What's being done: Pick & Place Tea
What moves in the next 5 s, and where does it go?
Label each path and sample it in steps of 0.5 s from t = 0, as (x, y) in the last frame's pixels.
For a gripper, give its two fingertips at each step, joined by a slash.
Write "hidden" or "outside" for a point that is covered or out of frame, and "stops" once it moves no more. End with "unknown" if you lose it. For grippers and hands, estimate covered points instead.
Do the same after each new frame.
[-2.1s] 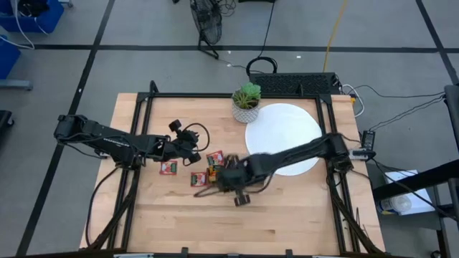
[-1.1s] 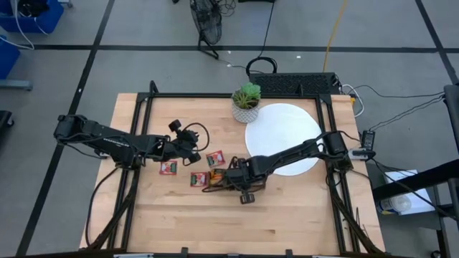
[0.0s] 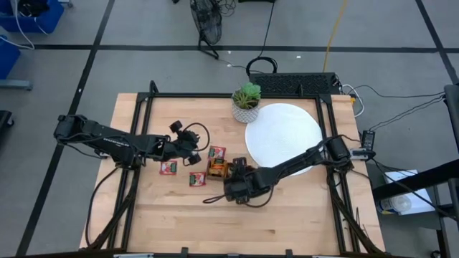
red tea packet: (217, 153) (217, 153) (219, 154) (210, 154) (201, 154) (195, 154) (196, 152) (196, 151) (198, 149) (194, 157) (190, 162)
robot's left gripper: (199, 134)/(200, 136) (208, 138)/(209, 143) (219, 155)/(219, 155) (198, 154)/(198, 154) (190, 153)/(191, 158) (200, 139)/(202, 145) (192, 140)/(192, 141) (183, 151)/(183, 152) (200, 150)/(200, 150) (184, 149)/(184, 149) (192, 146)/(192, 146)

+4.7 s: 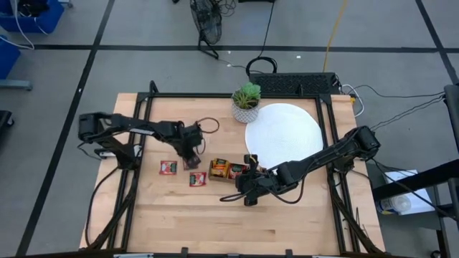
red tea packet: (190, 163) (190, 162) (190, 162) (191, 162) (194, 162) (196, 165) (198, 166) (199, 166) (199, 166) hidden (211, 151)
robot's left gripper: (192, 158)/(192, 159) (184, 148)/(185, 150) (184, 150)/(187, 158) (184, 156)/(186, 163) (183, 166)/(183, 171) (183, 159)/(183, 166) (193, 157)/(193, 165) (193, 159)/(193, 169) (192, 162)/(192, 162) (207, 147)/(207, 147) (212, 146)/(212, 146)
robot's right gripper: (235, 177)/(235, 177) (236, 177)/(236, 177) (236, 178)/(236, 178) (236, 178)/(236, 178) (236, 178)/(236, 178) (236, 178)/(236, 178) (236, 177)/(236, 177) (236, 177)/(236, 177) (236, 176)/(236, 176) (222, 165)/(222, 164) (217, 157)/(218, 148)

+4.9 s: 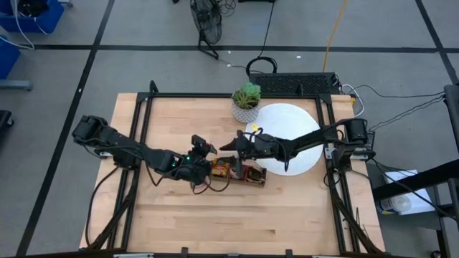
red tea packet: (211, 151) (212, 151) (210, 152) (211, 153) (212, 153) (212, 155) (214, 158) stops
robot's left gripper: (212, 147)/(212, 147) (213, 147)/(213, 147) (211, 149)/(211, 149) (211, 150)/(211, 150) (212, 153)/(212, 153) (213, 155)/(212, 156) (211, 160)/(211, 162) (213, 158)/(213, 160) stops
robot's right gripper: (218, 157)/(218, 149) (211, 158)/(212, 149) (211, 156)/(212, 148) (212, 156)/(213, 149) (211, 158)/(211, 151) (211, 157)/(211, 157) (220, 156)/(220, 156) (226, 161)/(226, 160) (216, 164)/(217, 155) (216, 159)/(216, 153) (216, 158)/(216, 158)

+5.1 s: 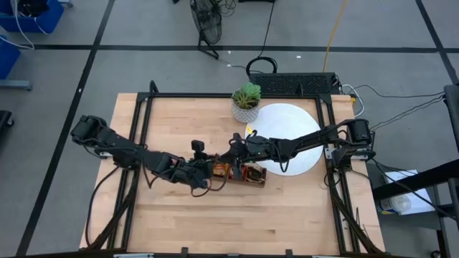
red tea packet: (215, 158) (225, 161) hidden hidden hidden hidden hidden hidden hidden hidden hidden
robot's left gripper: (217, 156)/(217, 159) (214, 149)/(215, 165) (198, 139)/(201, 156) stops
robot's right gripper: (216, 158)/(216, 158) (219, 160)/(219, 160) (232, 173)/(232, 173) (235, 175)/(235, 175) (233, 175)/(233, 175) (231, 170)/(232, 166) (234, 173)/(234, 172) stops

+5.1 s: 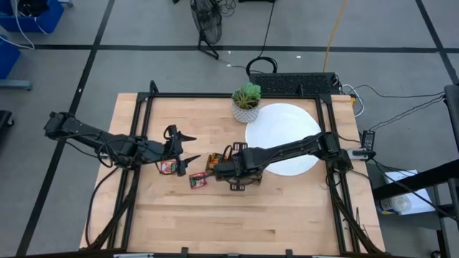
red tea packet: (169, 168) (169, 168) (169, 168) (169, 168) (169, 168) (169, 168) hidden hidden hidden hidden (176, 177)
robot's left gripper: (198, 139)/(201, 155) (198, 140)/(201, 156) (198, 140)/(202, 156) (199, 140)/(202, 156) (199, 140)/(202, 156) (199, 140)/(202, 156) (194, 142)/(197, 157) (165, 160)/(172, 170) (160, 164)/(166, 176) (163, 166)/(166, 177) (168, 171)/(168, 172)
robot's right gripper: (235, 167)/(235, 165) (229, 176)/(229, 176) (231, 175)/(231, 175) (238, 173)/(238, 173) (236, 170)/(236, 170) (234, 174)/(234, 174) (221, 174)/(221, 174) (221, 175)/(221, 175) (222, 179)/(222, 179) (222, 186)/(222, 186) (224, 187)/(224, 187)

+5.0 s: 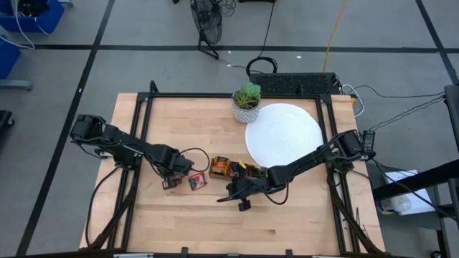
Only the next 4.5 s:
red tea packet: (176, 177) (180, 179) (184, 181) (184, 182) (196, 171) (198, 163) (201, 164) (204, 167) (207, 169) (210, 171)
robot's left gripper: (168, 171)/(168, 172) (181, 177)/(183, 183) (170, 178)/(177, 189) (180, 180)/(180, 181) (193, 175)/(193, 175) (198, 156)/(198, 156) (201, 161)/(201, 161) (206, 164)/(206, 164) (206, 165)/(206, 164) (212, 169)/(212, 169)
robot's right gripper: (224, 187)/(224, 187) (224, 187)/(224, 187) (224, 187)/(224, 187) (224, 187)/(224, 187) (219, 179)/(219, 179) (211, 170)/(211, 170) (208, 162)/(207, 153) (210, 170)/(208, 161) (215, 176)/(212, 168) (213, 170)/(210, 163)

